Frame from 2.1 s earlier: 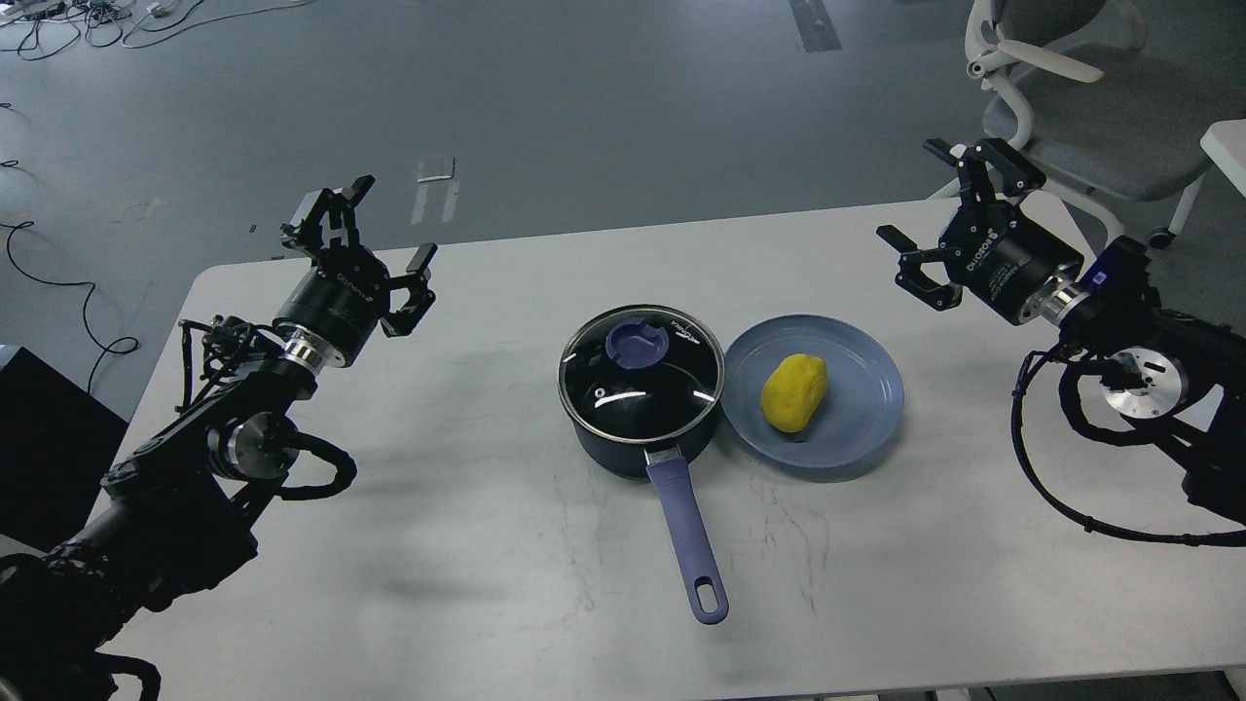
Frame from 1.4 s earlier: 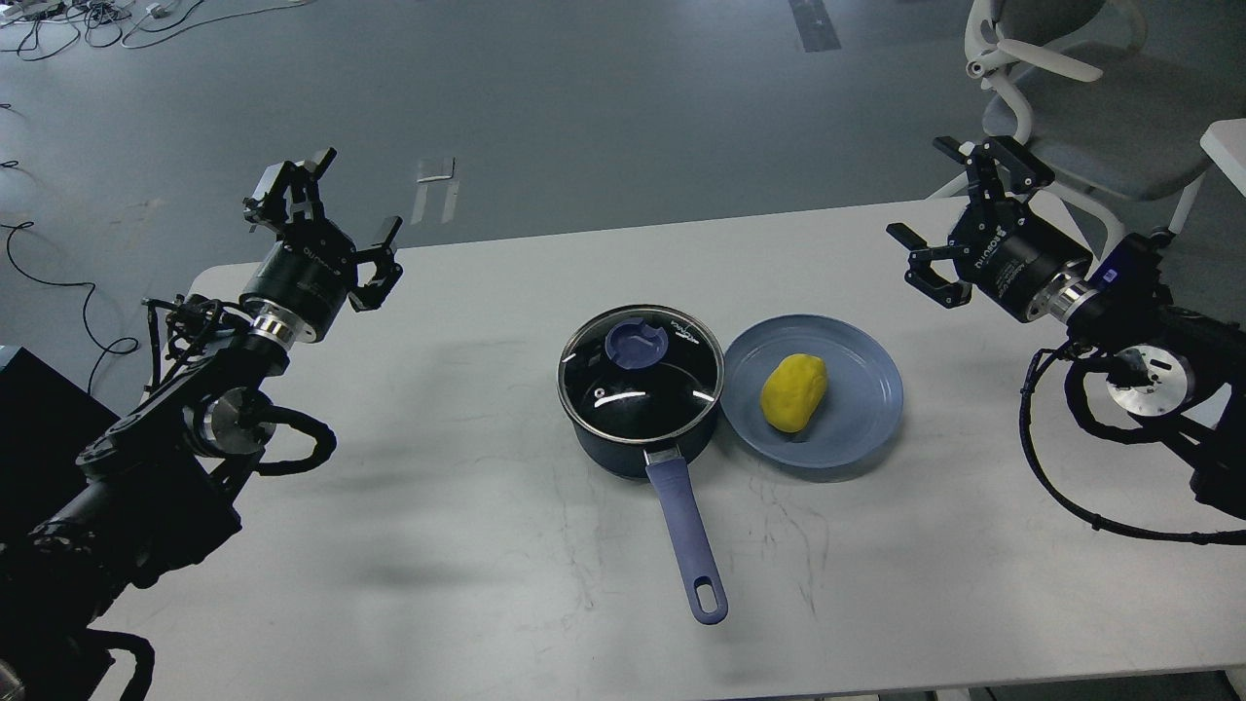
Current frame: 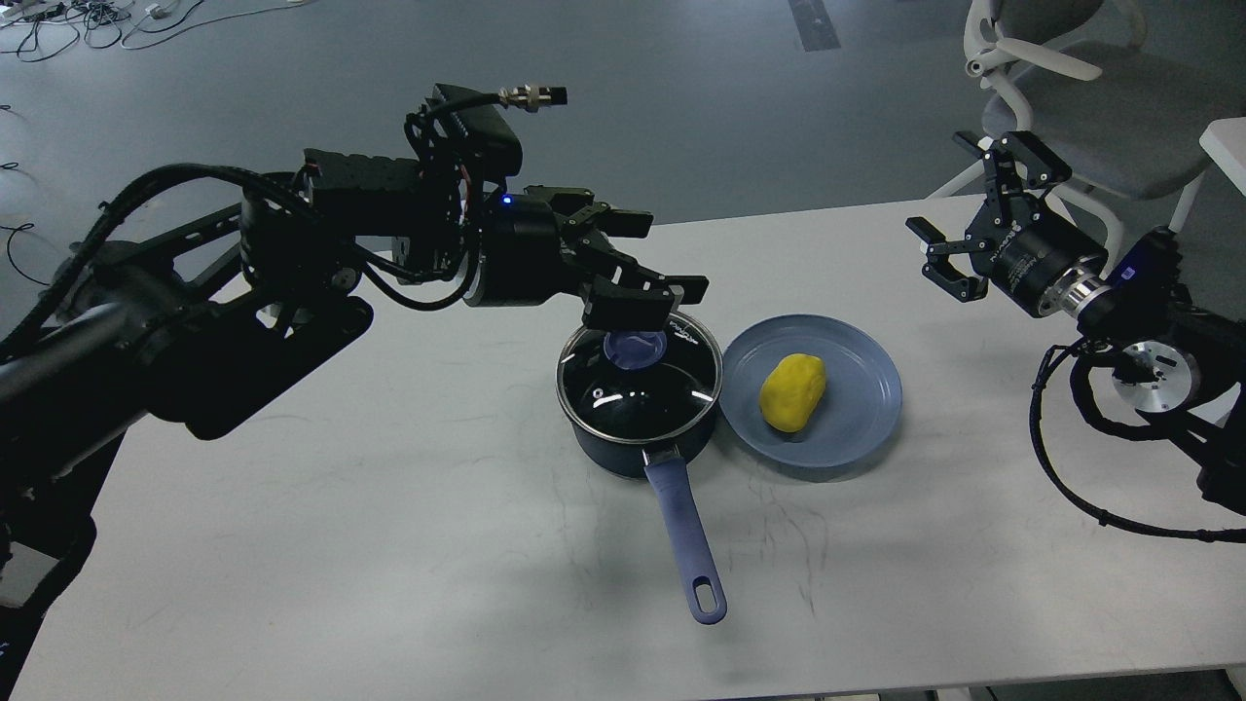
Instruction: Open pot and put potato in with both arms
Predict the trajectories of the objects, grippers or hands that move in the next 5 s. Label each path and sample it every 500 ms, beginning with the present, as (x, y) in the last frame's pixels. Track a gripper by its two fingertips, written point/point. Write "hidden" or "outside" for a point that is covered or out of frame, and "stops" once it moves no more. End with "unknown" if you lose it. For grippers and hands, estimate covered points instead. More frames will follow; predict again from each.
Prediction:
glass lid with blue knob: (641, 372) (641, 372) (641, 372) (610, 337) (566, 290) (503, 270) (365, 372) (365, 428) (378, 443) (381, 448) (383, 452)
robot's left gripper: (713, 291)/(663, 230) (696, 353)/(652, 294) (673, 375)/(629, 320) (675, 370)/(642, 328) (665, 345)/(651, 328) (491, 224)/(473, 206) (342, 353)/(322, 338) (385, 413)/(365, 399) (398, 428)/(369, 411) (405, 441)/(356, 411) (408, 421)/(353, 394)

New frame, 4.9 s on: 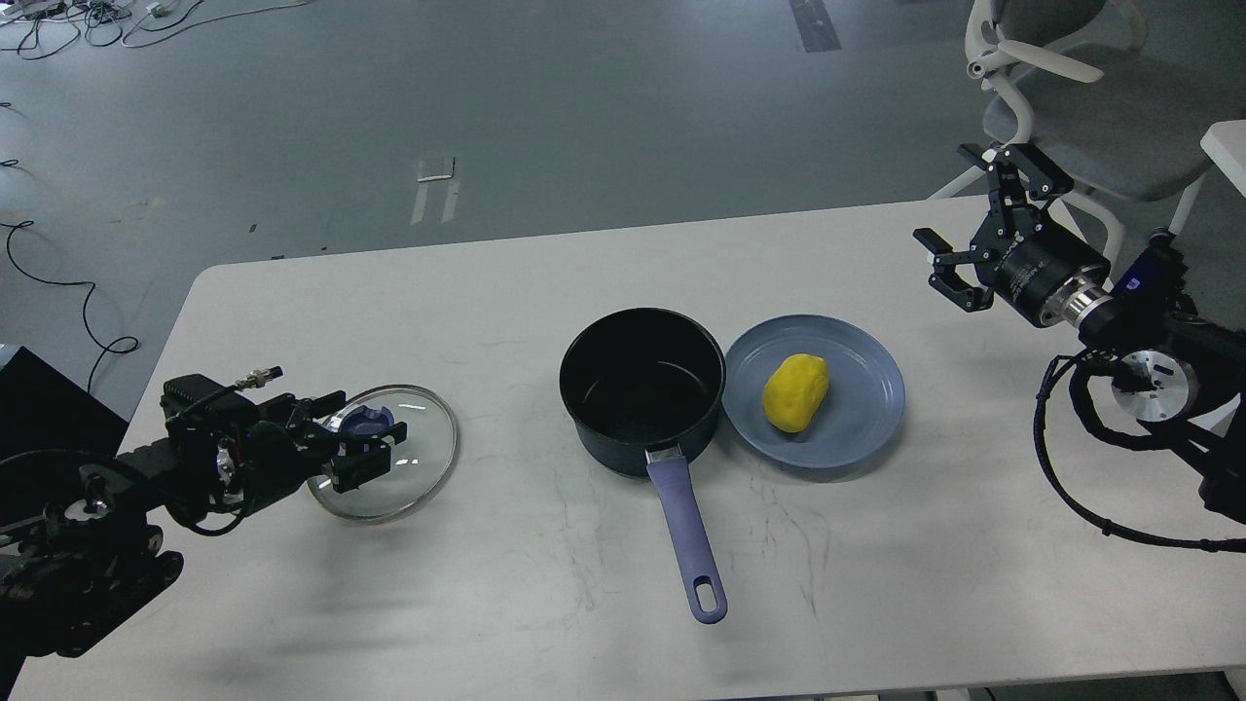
yellow potato: (794, 391) (794, 391) (794, 391) (794, 391) (794, 391) (794, 391) (794, 391) (801, 388) (808, 377) (798, 351) (734, 309)
robot's left gripper: (408, 426)/(352, 398) (375, 194)/(324, 204) (327, 24)/(340, 101) (342, 25)/(354, 101) (378, 23)/(389, 99) (378, 22)/(388, 98) (371, 22)/(382, 99) stops
robot's right gripper: (969, 146)/(924, 223) (965, 137)/(920, 215) (857, 74)/(883, 138) (785, 330)/(844, 304) (801, 372)/(876, 360) (809, 369)/(884, 359) (781, 382)/(856, 375) (776, 390)/(846, 382) (806, 390)/(808, 390) (806, 368)/(808, 367) (707, 308)/(709, 307)

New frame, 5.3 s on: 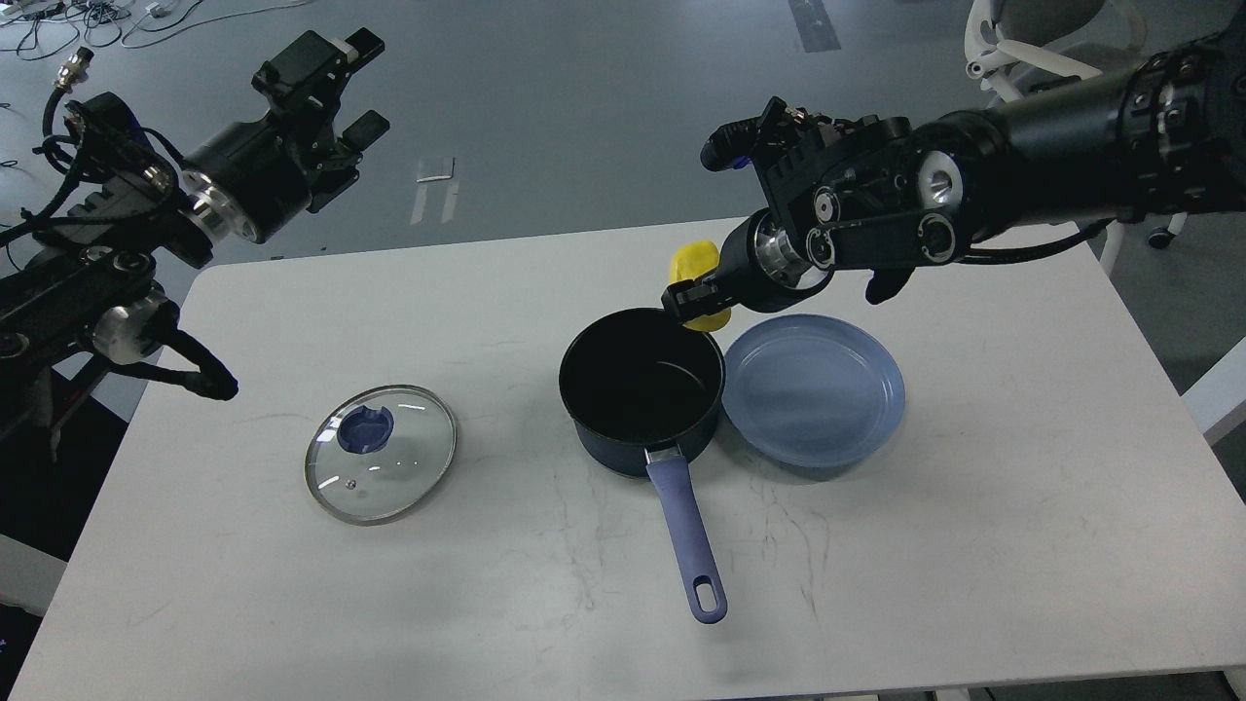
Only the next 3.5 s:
yellow potato: (699, 286) (683, 341) (670, 352) (668, 383) stops
robot's left gripper: (366, 25)/(378, 101) (374, 27)/(386, 103) (368, 26)/(379, 101) (368, 25)/(380, 101) (369, 26)/(380, 102) (369, 42)/(381, 117) (386, 70)/(403, 144) (385, 98)/(417, 172)
robot's right gripper: (699, 306)/(703, 305) (668, 355)/(673, 354) (652, 365)/(675, 360) (643, 375)/(701, 362) (637, 370)/(704, 355) (571, 281)/(639, 292) (746, 23)/(747, 107) (885, 75)/(840, 151)

